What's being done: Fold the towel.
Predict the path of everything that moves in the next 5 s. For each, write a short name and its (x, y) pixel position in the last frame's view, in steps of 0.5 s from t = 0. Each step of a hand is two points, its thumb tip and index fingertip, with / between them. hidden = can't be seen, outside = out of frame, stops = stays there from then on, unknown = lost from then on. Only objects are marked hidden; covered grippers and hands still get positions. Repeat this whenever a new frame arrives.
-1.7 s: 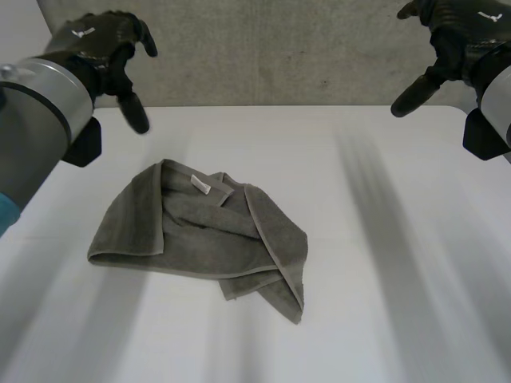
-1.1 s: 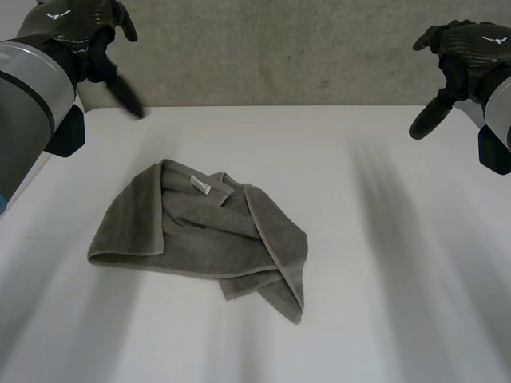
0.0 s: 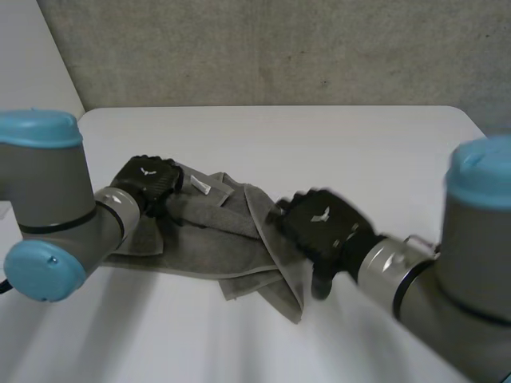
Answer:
gray towel: (209, 231) (206, 229) (202, 226) (202, 224) (214, 224) (226, 225) (227, 225) (227, 225) (226, 227) (249, 177) (258, 166)
left hand: (178, 223)/(179, 190) (162, 227)/(167, 193) (146, 231)/(156, 196) (131, 234)/(145, 198) (117, 232)/(134, 196) (104, 231)/(123, 194) (113, 232)/(134, 200) (116, 231)/(137, 203) (111, 225)/(130, 200) (85, 148)/(98, 127) (95, 135)/(105, 116)
right hand: (319, 296)/(268, 219) (319, 296)/(277, 234) (319, 296)/(285, 248) (325, 291)/(298, 255) (354, 268)/(331, 235) (382, 244)/(363, 215) (382, 247)/(363, 217) (383, 248)/(363, 218) (385, 247)/(364, 217) (442, 125)/(419, 104) (449, 91)/(426, 75)

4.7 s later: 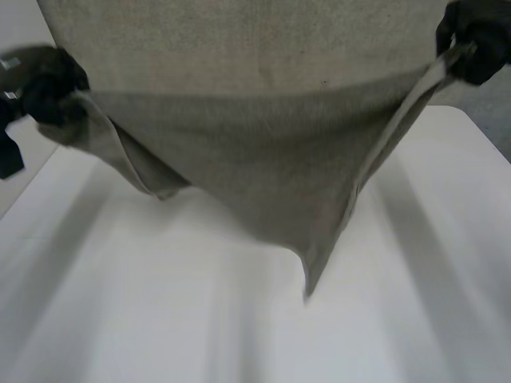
gray towel: (259, 156) (257, 173) (256, 190) (254, 208) (255, 224) (255, 224) (255, 224) (257, 169) (258, 115) (259, 60) (246, 158)
left hand: (73, 114)/(85, 96) (109, 149)/(119, 130) (145, 184)/(153, 164) (168, 203)/(176, 179) (142, 162)/(152, 122) (161, 179)/(168, 149) (204, 208)/(218, 184) outside outside outside (146, 205)/(158, 189)
right hand: (467, 72)/(443, 55) (437, 104)/(414, 88) (406, 137)/(386, 121) (382, 165)/(363, 141) (385, 179)/(366, 113) (384, 221)/(368, 166) (384, 227)/(366, 178) outside outside outside (321, 219)/(299, 192)

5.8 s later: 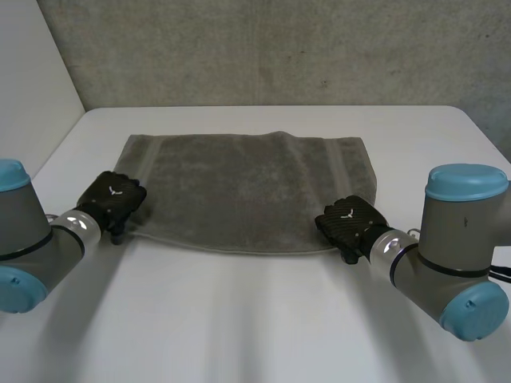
gray towel: (244, 191) (242, 192) (244, 188) (243, 185) (228, 159) (244, 201) (243, 203) (242, 205) (242, 205) (240, 203) (248, 204)
left hand: (118, 240)/(137, 214) (111, 240)/(126, 221) (109, 226)/(119, 207) (103, 207)/(109, 192) (79, 148)/(84, 136) (90, 185)/(97, 174) (94, 193)/(101, 181) (97, 200)/(105, 188) (100, 204)/(106, 192) (100, 204)/(106, 192) (93, 197)/(100, 185)
right hand: (349, 260)/(323, 231) (351, 255)/(336, 229) (355, 243)/(351, 215) (362, 239)/(356, 223) (386, 168)/(371, 149) (386, 244)/(363, 213) (390, 259)/(367, 224) (394, 274)/(370, 235) (393, 274)/(370, 237) (390, 262)/(369, 230) (422, 237)/(404, 215)

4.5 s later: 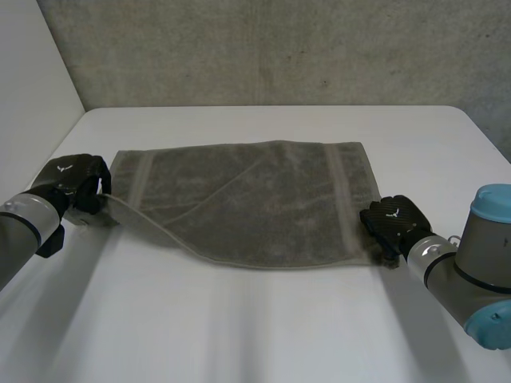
gray towel: (240, 203) (248, 204) (256, 204) (252, 208) (253, 204) (257, 202) (258, 203) (258, 203) (258, 203) (305, 211) (284, 213)
left hand: (100, 204)/(106, 192) (93, 197)/(100, 185) (85, 191)/(93, 178) (106, 182)/(114, 169) (130, 172)/(138, 159) (149, 179)/(154, 148) (145, 197)/(149, 153) (126, 215)/(130, 169) (116, 224)/(122, 177) (106, 209)/(112, 158) (124, 201)/(129, 147)
right hand: (390, 262)/(369, 230) (422, 237)/(404, 215) (454, 212)/(438, 199) (424, 187)/(412, 175) (397, 176)/(388, 164) (393, 178)/(384, 145) (395, 202)/(384, 158) (402, 233)/(387, 193) (407, 238)/(392, 210) (467, 225)/(452, 201) (360, 224)/(341, 196)

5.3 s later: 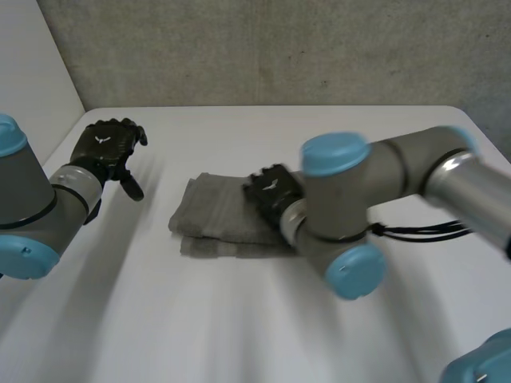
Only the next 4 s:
gray towel: (260, 214) (260, 214) (262, 214) (260, 215) (292, 226) (289, 236) (269, 236) stops
left hand: (140, 198)/(145, 144) (179, 235)/(192, 187) (180, 229)/(194, 205) (177, 256)/(196, 215) (170, 243)/(189, 188) (180, 192)/(190, 131) (205, 206)/(210, 148) (228, 246)/(238, 194) (228, 256)/(239, 207)
right hand: (269, 224)/(247, 194) (345, 255)/(321, 203) (341, 254)/(323, 214) (344, 249)/(325, 222) (386, 263)/(368, 237) (329, 250)/(297, 210) (274, 278)/(236, 217) (304, 256)/(282, 191) (303, 255)/(282, 190)

